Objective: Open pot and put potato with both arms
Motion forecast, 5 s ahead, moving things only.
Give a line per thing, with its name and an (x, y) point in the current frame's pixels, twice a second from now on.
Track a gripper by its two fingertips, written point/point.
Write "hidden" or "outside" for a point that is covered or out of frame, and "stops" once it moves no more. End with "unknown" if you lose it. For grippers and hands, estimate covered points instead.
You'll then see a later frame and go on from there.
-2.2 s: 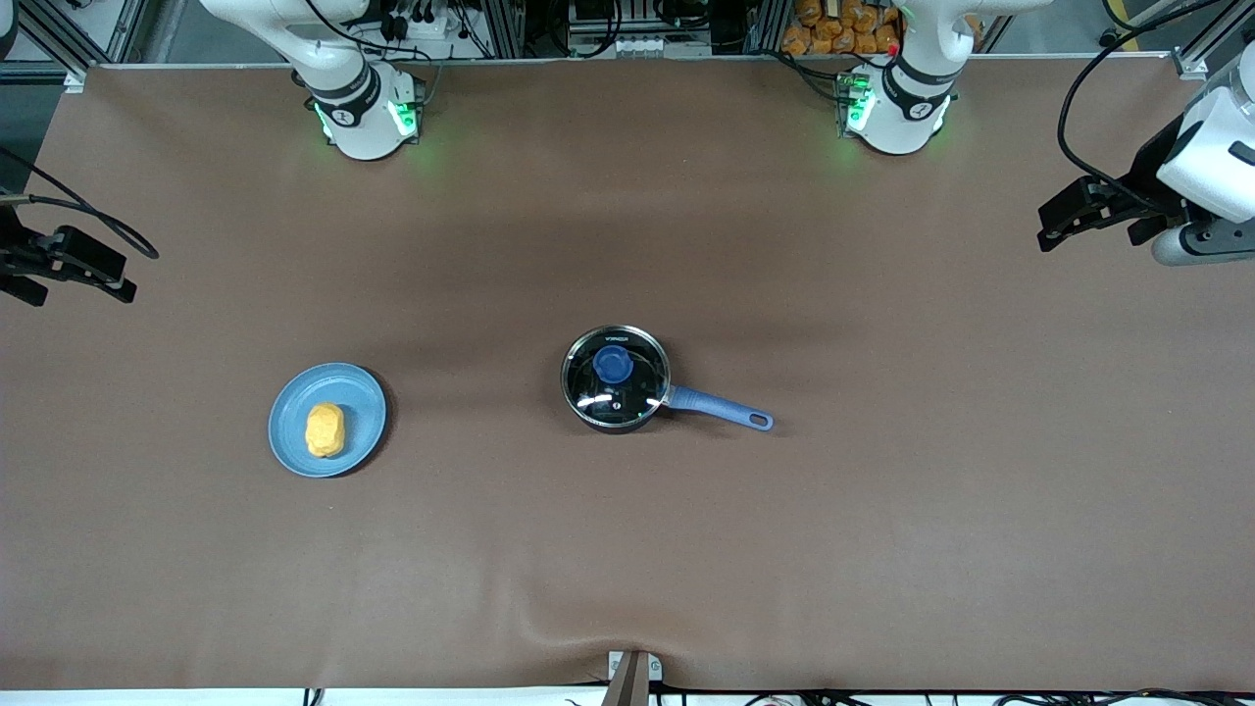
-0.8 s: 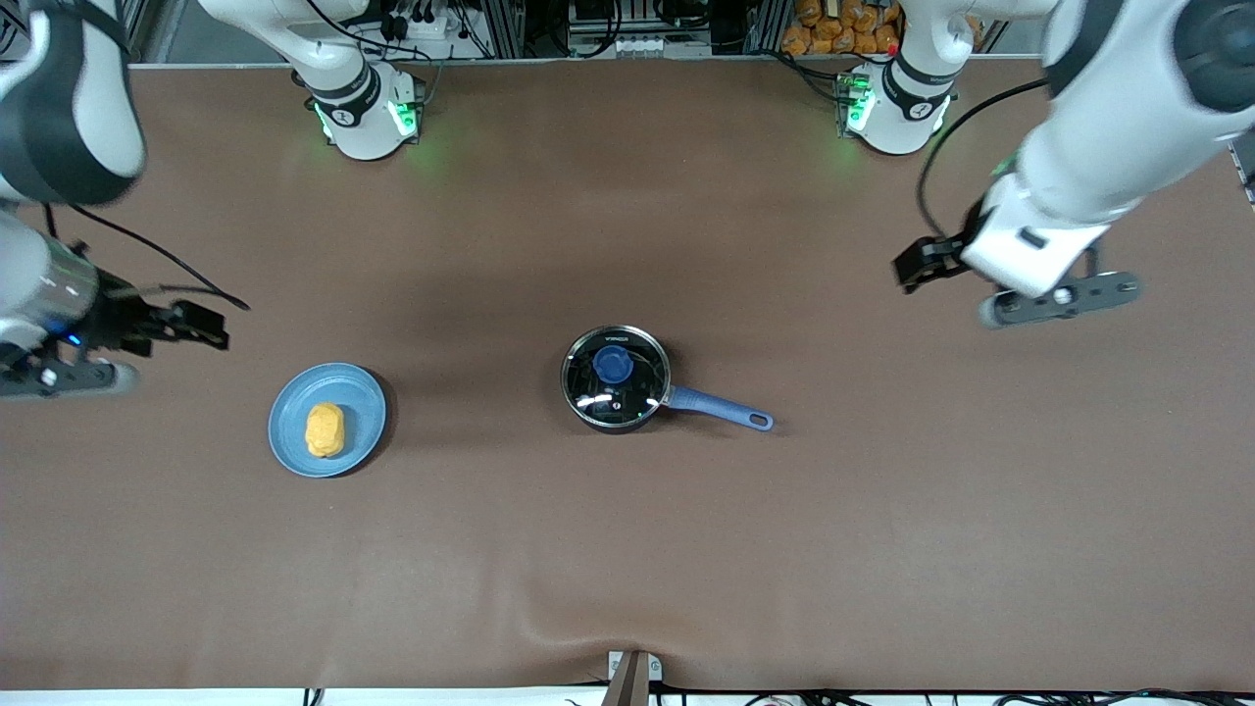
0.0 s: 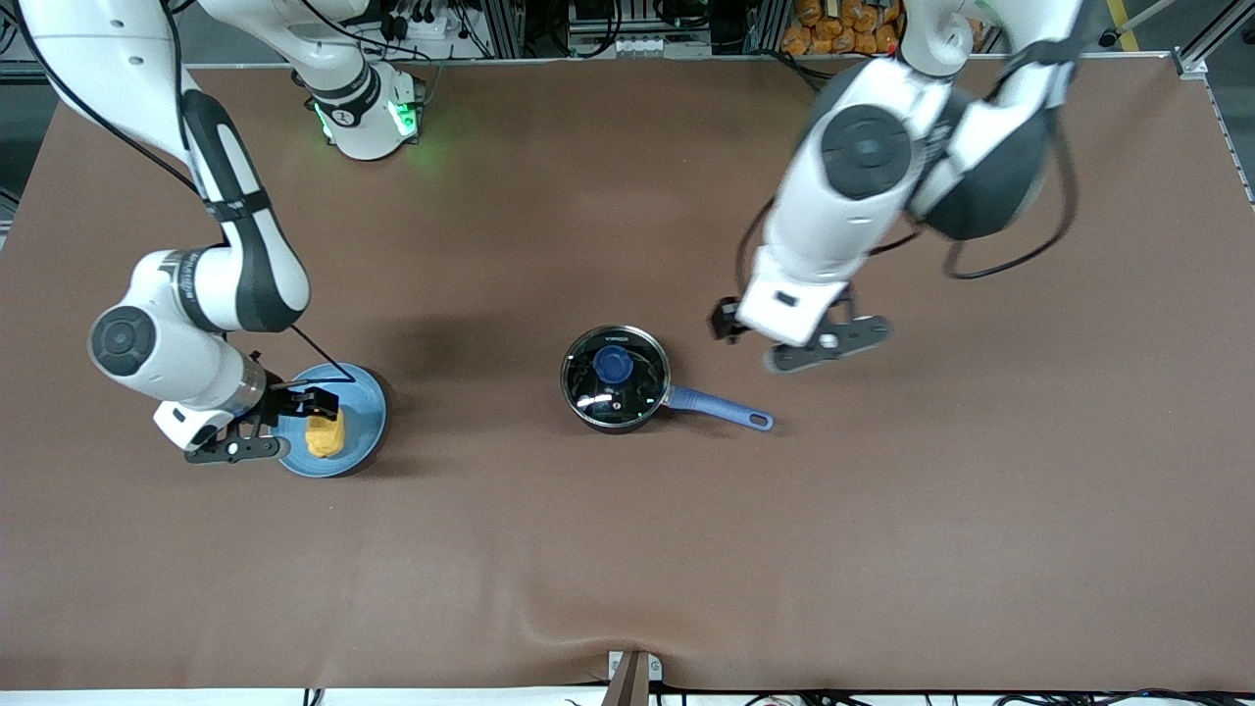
yellow potato: (326, 429) (326, 429) (326, 429) (333, 431) (383, 415) (435, 397) (506, 379) (581, 383) (615, 386) stops
glass lid with blue knob: (616, 375) (616, 375) (616, 375) (616, 375) (638, 374) (661, 373) (760, 368) (879, 363) (927, 364) (939, 374) (944, 384)
robot's left gripper: (729, 338)/(794, 318) (622, 362)/(678, 340) (584, 375)/(639, 358) (589, 377)/(639, 361) (595, 375)/(629, 365) (602, 370)/(638, 360) (739, 370)/(782, 360) (874, 362)/(916, 353) (918, 368)/(958, 363) (918, 375)/(955, 372) (936, 382)/(972, 381)
robot's right gripper: (276, 420)/(330, 415) (295, 431)/(346, 426) (307, 435)/(351, 432) (321, 437)/(352, 434) (360, 417)/(392, 419) (418, 398)/(450, 404) (489, 378)/(521, 384) (571, 377)/(605, 380) (596, 389)/(628, 391) (603, 388)/(634, 389) (595, 389)/(643, 390)

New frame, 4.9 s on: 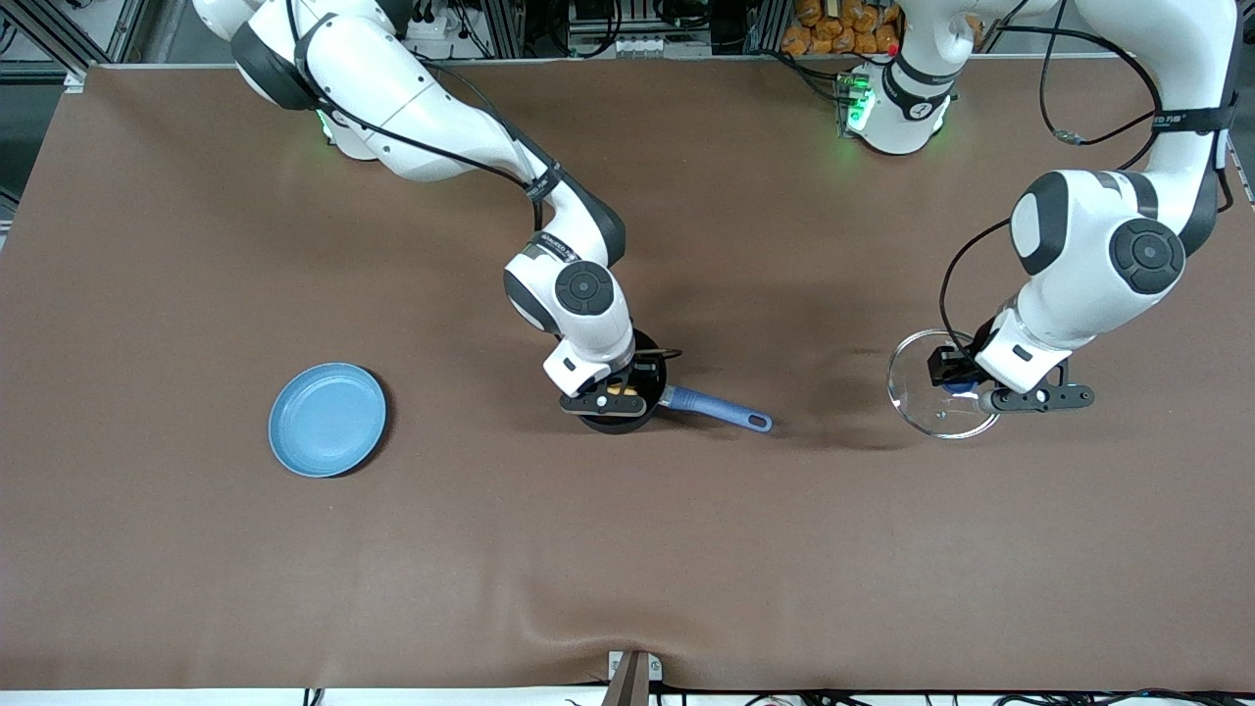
robot's left gripper: (936, 382)/(973, 380) (928, 382)/(964, 381) (928, 391)/(962, 391) (940, 399)/(974, 400) (933, 399)/(967, 401) (931, 401)/(970, 404) (932, 418)/(988, 420) (1008, 359)/(1078, 363) (1065, 305)/(1144, 310) (1072, 249)/(1152, 254) (1055, 203)/(1134, 206)
robot's right gripper: (597, 389)/(640, 390) (590, 393)/(642, 395) (541, 376)/(599, 382) (361, 388)/(430, 400) (168, 357)/(242, 360) (20, 316)/(100, 316) (20, 313)/(100, 312) (33, 302)/(114, 300) (40, 303)/(120, 300) stops

